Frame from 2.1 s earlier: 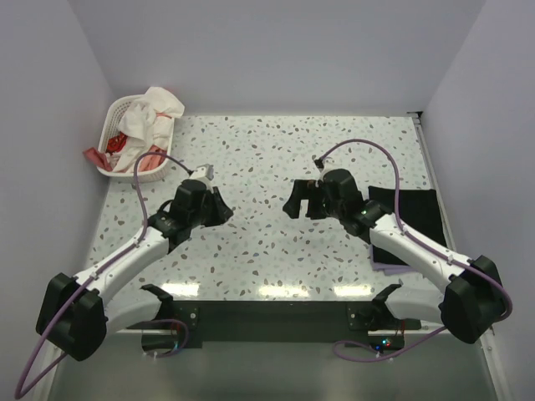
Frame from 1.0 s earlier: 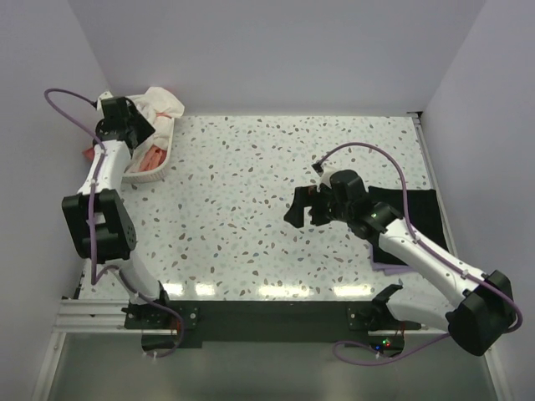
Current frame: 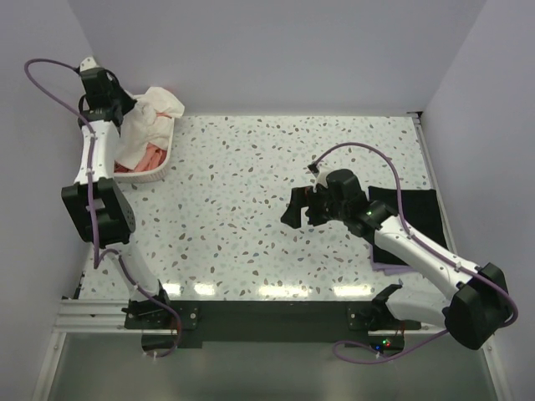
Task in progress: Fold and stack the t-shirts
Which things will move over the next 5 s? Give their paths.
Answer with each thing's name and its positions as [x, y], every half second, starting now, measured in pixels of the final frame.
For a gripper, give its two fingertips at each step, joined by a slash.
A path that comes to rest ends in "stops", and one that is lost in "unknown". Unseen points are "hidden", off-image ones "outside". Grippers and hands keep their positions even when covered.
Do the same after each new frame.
white t-shirt with red Coca-Cola print: [145, 126] [178, 152] [211, 177] [239, 198] [236, 197] [235, 197] [235, 197] [237, 196] [248, 189] [263, 169] [264, 134]
robot's left gripper: [129, 99]/[129, 99] [108, 11]/[108, 11] [234, 77]/[234, 77] [316, 157]/[320, 158] [259, 136]/[274, 134] [200, 182]/[215, 176] [187, 213]/[203, 205] [187, 229]/[203, 220] [203, 209]/[203, 208] [193, 158]/[193, 158] [196, 74]/[196, 74]
robot's right gripper: [282, 219]/[304, 213] [281, 209]/[304, 204] [283, 207]/[307, 202] [290, 218]/[316, 216] [288, 201]/[306, 202] [275, 191]/[291, 191] [283, 194]/[286, 194] [293, 168]/[293, 168] [329, 145]/[329, 145] [363, 115]/[364, 116] [372, 61]/[372, 61]

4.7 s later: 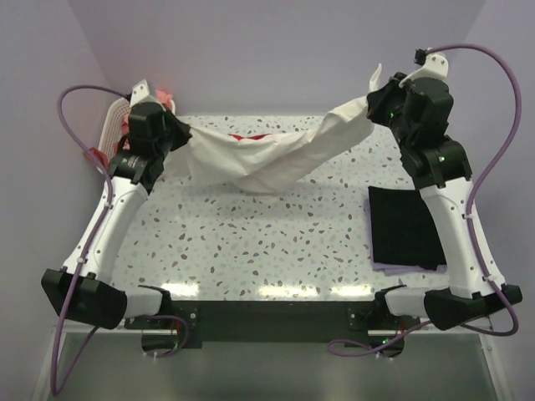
white t-shirt with red Coca-Cola print: [267, 154] [262, 116] [262, 155] [261, 161] [261, 163] [261, 163] [259, 178] [257, 192] [257, 193] [257, 193] [270, 195]
robot's left gripper: [187, 126]/[187, 126] [180, 43]/[180, 43] [192, 145]/[204, 137] [193, 209]/[204, 202] [191, 222]/[202, 214] [200, 213]/[200, 213] [157, 194]/[157, 194] [153, 199]/[153, 199] [159, 199]/[159, 199] stops
robot's right gripper: [372, 94]/[373, 94] [395, 43]/[395, 43] [355, 153]/[355, 153] [337, 191]/[337, 191] [335, 190]/[335, 190] [335, 190]/[335, 190] [315, 216]/[315, 216] [301, 243]/[319, 245] [324, 229]/[342, 234] [326, 221]/[338, 227] [333, 216]/[333, 216]

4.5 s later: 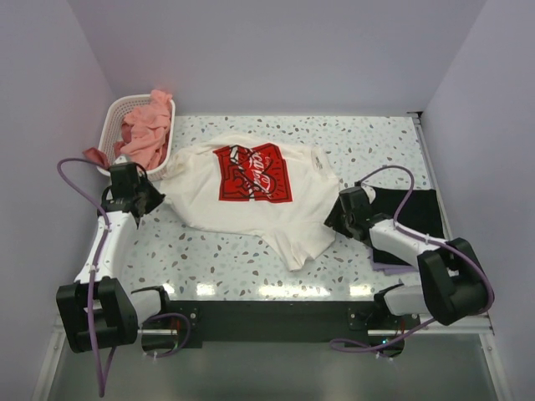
white t-shirt with red Coca-Cola print: [257, 193] [271, 196] [286, 198] [293, 203] [258, 178] [283, 82] [278, 152] [275, 180] stops
robot's left gripper: [162, 198]/[162, 198] [161, 195]/[161, 195] [136, 149]/[136, 149] [114, 125]/[114, 125] [147, 71]/[147, 71] [126, 56]/[126, 56] [166, 180]/[166, 180] [164, 204]/[164, 204] stops
robot's right gripper: [326, 221]/[337, 226] [334, 211]/[334, 211] [373, 155]/[373, 155] [443, 128]/[443, 128] [355, 70]/[355, 70] [398, 54]/[398, 54] [353, 197]/[353, 197] [341, 216]/[353, 225] [324, 255]/[338, 261] [336, 267]/[352, 273] [338, 273]/[338, 273]

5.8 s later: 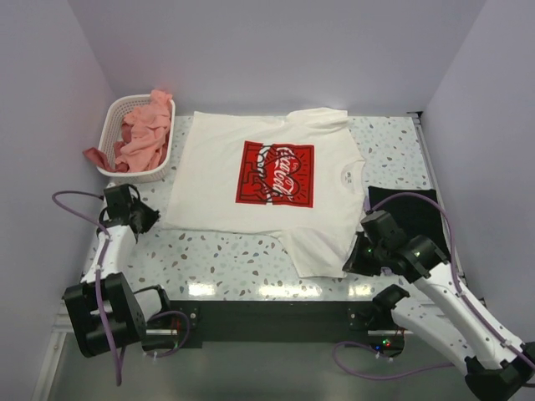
white t-shirt with red Coca-Cola print: [273, 183] [273, 184] [273, 184] [272, 184] [272, 186] [272, 187] [272, 182] [271, 175] stops
robot's left gripper: [157, 218]/[158, 216] [154, 233]/[159, 226] [166, 235]/[170, 230] [167, 231]/[167, 231] [162, 230]/[162, 230] [161, 219]/[161, 219] [179, 196]/[179, 196] [178, 189]/[178, 189] [173, 189]/[173, 189] [173, 180]/[173, 180] [175, 179]/[175, 179]
robot's right gripper: [345, 268]/[345, 268] [344, 264]/[344, 264] [337, 253]/[337, 253] [340, 250]/[340, 250] [351, 258]/[351, 258] [353, 256]/[353, 256] [332, 200]/[332, 200] [336, 175]/[336, 175] [344, 170]/[344, 170] [349, 169]/[349, 169] [350, 168]/[351, 168]

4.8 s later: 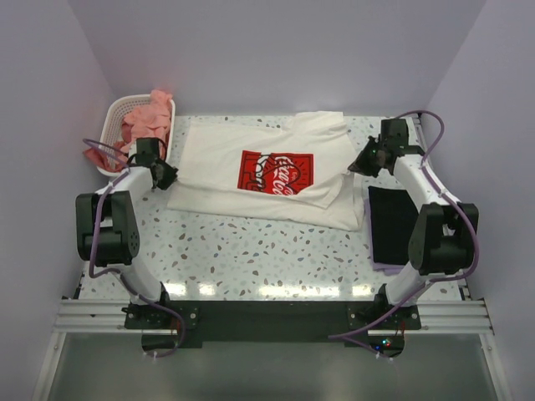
robot's left gripper: [174, 179]/[174, 179] [176, 179]/[176, 179] [173, 177]/[183, 165] [177, 178]/[188, 167] [179, 183]/[192, 174] [181, 185]/[193, 176] [181, 185]/[194, 177] [182, 187]/[195, 179] [182, 193]/[195, 184] [191, 193]/[201, 183] [191, 202]/[199, 192]
robot's right gripper: [351, 168]/[351, 168] [353, 169]/[353, 169] [346, 164]/[354, 170] [330, 189]/[339, 194] [321, 201]/[330, 206] [320, 202]/[325, 205] [319, 190]/[319, 190] [309, 170]/[309, 170] [297, 166]/[304, 169] [305, 162]/[320, 168] [318, 200]/[332, 208]

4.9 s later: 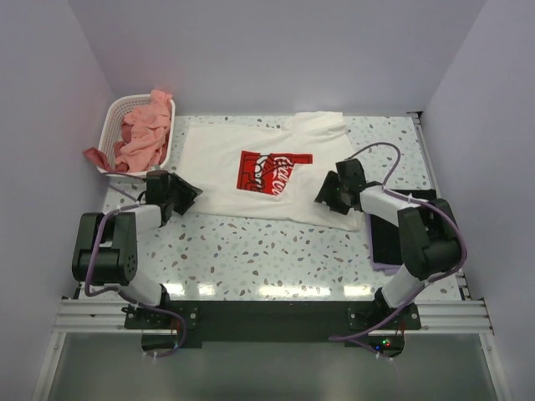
white t-shirt with red Coca-Cola print: [270, 172] [269, 179] [272, 195] [273, 201] stops
robot's left gripper: [193, 201]/[200, 191] [179, 218]/[186, 207] [171, 239]/[178, 228] [164, 223]/[173, 211] [184, 150]/[193, 144] [189, 141]/[196, 137] [193, 150]/[198, 146] [195, 147]/[195, 147] [190, 150]/[191, 149] [192, 141]/[198, 137] [194, 147]/[198, 145]
robot's right gripper: [317, 201]/[331, 208] [324, 210]/[338, 219] [330, 233]/[344, 241] [331, 235]/[347, 242] [313, 175]/[328, 180] [309, 160]/[324, 165] [313, 160]/[326, 165] [315, 161]/[328, 167] [320, 149]/[333, 155] stops

